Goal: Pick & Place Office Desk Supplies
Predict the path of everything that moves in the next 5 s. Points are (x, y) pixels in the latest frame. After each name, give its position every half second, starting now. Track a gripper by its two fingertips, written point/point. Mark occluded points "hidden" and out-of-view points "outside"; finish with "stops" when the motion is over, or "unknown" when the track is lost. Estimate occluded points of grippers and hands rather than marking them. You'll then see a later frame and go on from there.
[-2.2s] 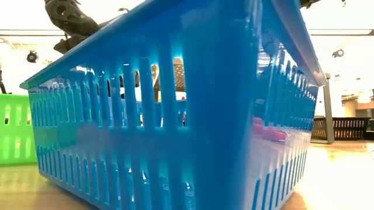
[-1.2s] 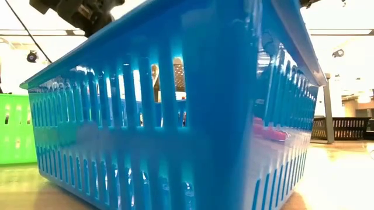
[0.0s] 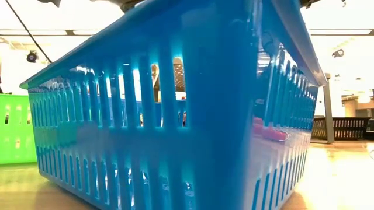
left gripper: (178, 38)/(190, 32) (183, 38)/(194, 32) (188, 38)/(198, 32) (193, 38)/(202, 32) stops

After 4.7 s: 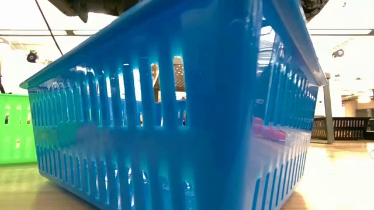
right gripper: outside outside outside outside outside outside outside (327, 80)/(333, 79) (328, 94)/(334, 93) (328, 116)/(335, 116) (326, 124)/(334, 125)

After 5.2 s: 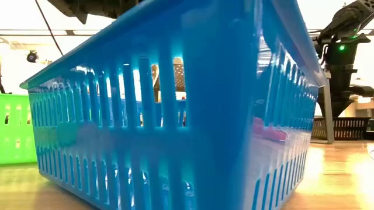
left gripper: (192, 42)/(200, 36) (192, 42)/(200, 36) (192, 42)/(200, 36) (184, 51)/(193, 46) (182, 53)/(190, 47) (181, 54)/(190, 48) stops
right gripper: (324, 124)/(333, 124) (324, 124)/(331, 124) (324, 124)/(330, 124) (324, 124)/(329, 124) (323, 124)/(328, 124) (320, 123)/(325, 124) (316, 123)/(322, 124) (313, 121)/(319, 122) (309, 113)/(318, 113) (297, 100)/(306, 100) (283, 85)/(290, 87)

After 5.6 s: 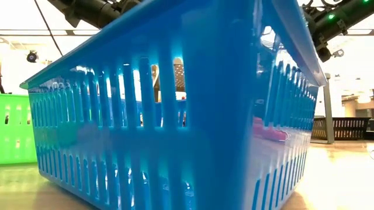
right gripper: (266, 67)/(272, 70) (266, 67)/(272, 70) (265, 67)/(271, 70) (258, 59)/(265, 64) (247, 32)/(255, 37) (240, 20)/(248, 24) (245, 12)/(254, 16) (281, 8)/(289, 11) outside outside outside

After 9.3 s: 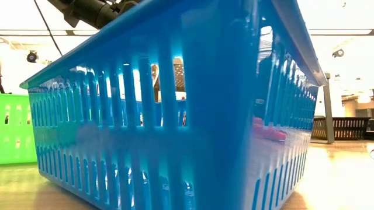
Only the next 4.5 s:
yellow-brown packet: hidden hidden hidden hidden hidden hidden hidden hidden (345, 7) (301, 5)
right gripper: outside outside outside outside outside outside outside outside (349, 15)/(359, 16) (298, 6)/(306, 6)

